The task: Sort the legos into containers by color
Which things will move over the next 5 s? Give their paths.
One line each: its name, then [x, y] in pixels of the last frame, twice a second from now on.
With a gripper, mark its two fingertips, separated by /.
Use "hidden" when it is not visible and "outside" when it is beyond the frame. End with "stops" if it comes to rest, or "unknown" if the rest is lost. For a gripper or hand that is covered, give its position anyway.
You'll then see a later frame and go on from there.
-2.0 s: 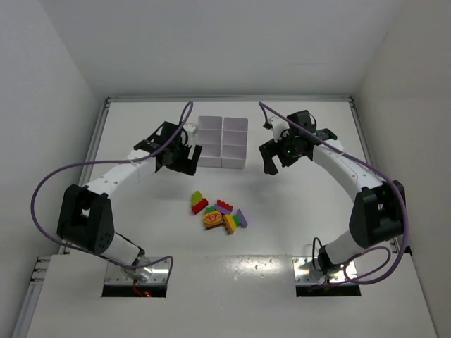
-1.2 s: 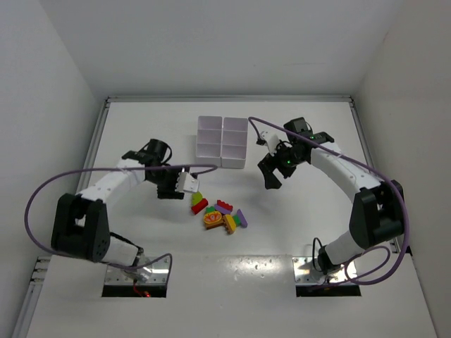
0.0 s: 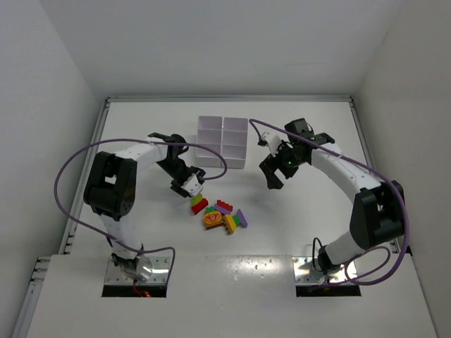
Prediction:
red rectangular brick: [199, 206] [199, 206] [201, 207] [202, 208] [209, 192] [221, 179] [233, 178] [240, 176] [244, 175] [249, 176] [255, 179]
lime square brick: [197, 196] [197, 196] [197, 197] [198, 199] [201, 188] [212, 176] [223, 176] [231, 174] [232, 174] hidden [221, 187]
lime square brick: [197, 201] [197, 201] [199, 201] [199, 203] [204, 189] [215, 177] [227, 177] [234, 175] [238, 175] [243, 177] [249, 180]
robot's left gripper: [202, 186]/[192, 197] [204, 190]/[196, 199] [205, 192]/[194, 202] [202, 196]/[197, 202] [203, 184]/[200, 191] [210, 171]/[210, 179] [222, 169]/[224, 177] [228, 170]/[230, 178] [229, 170]/[231, 178] [227, 175]/[229, 183] [223, 172]/[231, 195]
robot's right gripper: [269, 187]/[282, 170] [272, 186]/[286, 170] [274, 184]/[288, 169] [275, 185]/[289, 170] [269, 179]/[284, 165] [253, 173]/[266, 167] [244, 173]/[255, 174] [240, 174]/[248, 174] [244, 175]/[244, 175] [248, 178]/[249, 178] [257, 181]/[257, 181]

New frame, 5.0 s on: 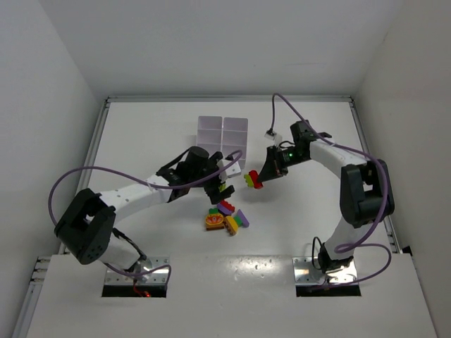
red rectangular brick: [255, 180] [250, 176] [243, 177] [249, 173] [259, 177] [271, 192] [272, 193] [273, 193] hidden hidden hidden
lime square brick: [221, 187] [208, 185] [207, 184] hidden hidden hidden [206, 182] stops
lime square brick: [249, 180] [244, 176] [237, 177] [234, 181] [227, 188] [216, 194] [214, 196] stops
robot's left gripper: [224, 173]/[231, 195] [230, 168]/[238, 190] [236, 167]/[242, 185] [237, 170]/[241, 182] [225, 181]/[229, 192] [215, 180]/[220, 193] [200, 166]/[210, 180] [177, 155]/[191, 166] [171, 165]/[186, 175] [169, 169]/[184, 179] [168, 171]/[182, 181]
robot's right gripper: [257, 181]/[257, 181] [251, 177]/[251, 177] [245, 179]/[245, 179] [245, 177]/[246, 177] [259, 177]/[259, 177] [261, 185]/[272, 183] [250, 213]/[252, 201] [251, 229]/[248, 211] [245, 229]/[237, 212] [242, 229]/[234, 215] [240, 230]/[233, 219]

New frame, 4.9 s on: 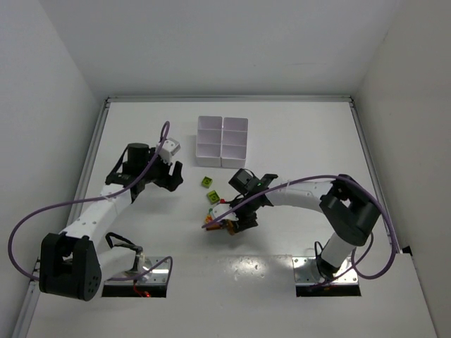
yellow brick: [232, 224] [231, 217] [229, 208] [225, 196] [224, 194] [224, 194] hidden hidden [220, 192] stops
brown flat brick: [229, 227] [228, 219] [225, 209] [221, 196] [221, 194] [221, 194] hidden hidden [217, 191] stops
robot's left gripper: [168, 170]/[183, 180] [178, 176]/[189, 187] [199, 183]/[206, 194] [217, 186]/[221, 191] [225, 190]/[227, 193] [225, 191]/[225, 191] [222, 189]/[226, 192] [226, 188]/[227, 189] [218, 189]/[219, 190] [215, 191]/[216, 192] [215, 188]/[215, 190]
robot's right gripper: [240, 230]/[233, 218] [238, 225]/[235, 218] [237, 209]/[235, 200] [236, 198]/[236, 190] [234, 195]/[235, 187] [239, 199]/[240, 191] [240, 198]/[241, 189] [232, 194]/[233, 186] [235, 197]/[236, 188] [233, 206]/[236, 188] [220, 188]/[224, 179]

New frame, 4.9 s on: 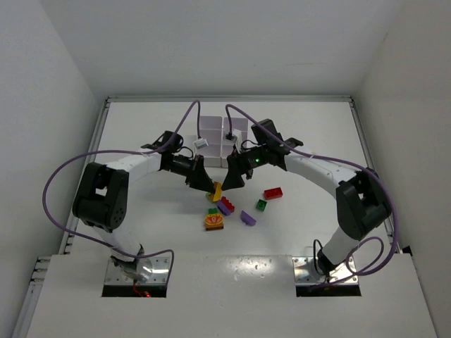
yellow brick: [217, 192] [216, 191] [216, 191] [216, 189] [216, 188] [223, 194] [235, 196] [244, 194] [243, 196] stops
brown flat brick: [214, 189] [214, 188] [214, 187] [214, 185] [214, 184] [207, 177] [198, 177] [193, 187] [194, 196] [198, 200] hidden
robot's left gripper: [215, 189]/[216, 191] [215, 187]/[215, 190] [214, 187]/[215, 189] [215, 184]/[215, 187] [216, 183]/[216, 186] [214, 180]/[214, 183] [200, 173]/[202, 176] [189, 185]/[194, 187] [189, 179]/[202, 191] [199, 200]/[194, 215] [210, 207]/[200, 216]
robot's right gripper: [221, 188]/[226, 178] [218, 186]/[220, 182] [218, 188]/[221, 183] [217, 188]/[221, 182] [216, 185]/[218, 182] [218, 185]/[219, 182] [237, 194]/[239, 191] [245, 186]/[250, 180] [245, 182]/[254, 170] [262, 183]/[273, 170] [279, 179]/[292, 167]

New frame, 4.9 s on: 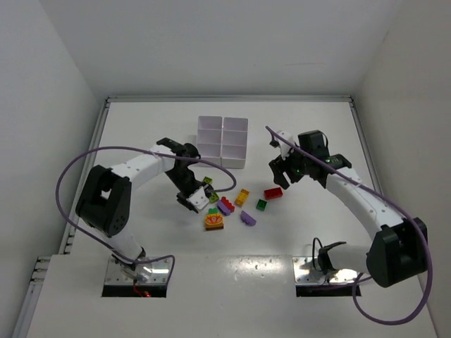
orange patterned rounded brick: [214, 220] [214, 220] [214, 220] [212, 223] [216, 216] [221, 199] [224, 178] [226, 173] [226, 174] [231, 175] [236, 178]
brown flat brick: [215, 227] [215, 227] [215, 227] [215, 229] [221, 222] [227, 201] [231, 176] [233, 171] [233, 172] [238, 174] [244, 177]
green square brick: [213, 211] hidden hidden hidden hidden hidden [216, 181] [218, 176] [218, 177] hidden hidden
robot's left gripper: [208, 204]/[198, 213] [216, 208]/[205, 215] [219, 207]/[208, 214] [212, 217]/[200, 223] [213, 218]/[206, 223] [216, 189]/[212, 197] [216, 175]/[217, 184] [218, 172]/[219, 181] [217, 174]/[219, 182] [217, 176]/[218, 185] [212, 182]/[214, 191]
robot's right gripper: [275, 181]/[287, 169] [286, 182]/[301, 171] [292, 183]/[307, 173] [295, 185]/[311, 175] [294, 186]/[309, 177] [267, 171]/[277, 169] [236, 161]/[242, 164] [230, 167]/[234, 169] [230, 171]/[232, 172] [231, 174]/[232, 175] [245, 178]/[246, 178]

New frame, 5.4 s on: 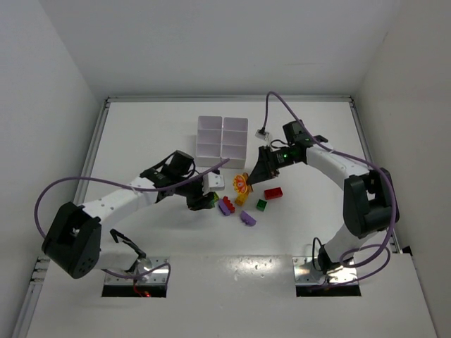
orange patterned rounded brick: [240, 184] [241, 185] [233, 184] [229, 184] [216, 185] [203, 187] [190, 189] hidden hidden hidden [185, 192]
brown flat brick: [248, 182] [249, 184] [241, 182] [235, 181] [245, 180] [257, 180] [268, 177] [266, 174] stops
green square brick: [211, 203] [198, 228] [195, 235] stops
robot's left gripper: [212, 197]/[212, 207] [214, 196]/[215, 205] [227, 182]/[226, 187] [227, 183]/[225, 185] [213, 191]/[212, 194] [188, 185]/[191, 189] [183, 182]/[190, 192] [213, 180]/[219, 203] [224, 172]/[232, 196] [216, 199]/[214, 219] [227, 191]/[222, 211]
robot's right gripper: [247, 182]/[248, 183] [247, 184]/[248, 184] [240, 182]/[240, 181] [235, 181]/[235, 180] [246, 172]/[247, 172] [268, 184]/[270, 183] [270, 186]/[283, 178] [270, 182]/[282, 175] [270, 181]/[282, 173] [271, 181]/[283, 172] [275, 184]/[287, 176]

